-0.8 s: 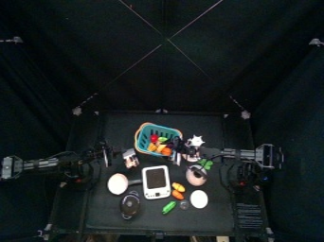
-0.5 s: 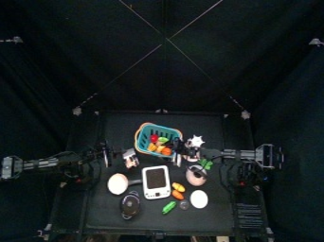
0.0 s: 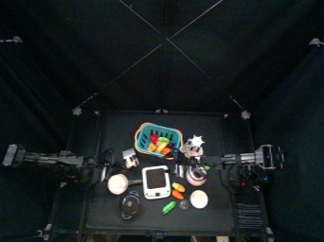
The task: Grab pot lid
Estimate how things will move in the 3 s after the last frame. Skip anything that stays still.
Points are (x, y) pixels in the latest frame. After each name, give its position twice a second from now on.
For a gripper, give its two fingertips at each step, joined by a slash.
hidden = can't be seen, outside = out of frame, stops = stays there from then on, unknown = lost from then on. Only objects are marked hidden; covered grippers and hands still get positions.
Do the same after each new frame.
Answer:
left gripper: (123, 173)/(125, 163) (125, 184)/(129, 173) (127, 196)/(133, 184) (126, 202)/(133, 191) (126, 207)/(134, 199) (127, 206)/(133, 200) (129, 205)/(132, 201)

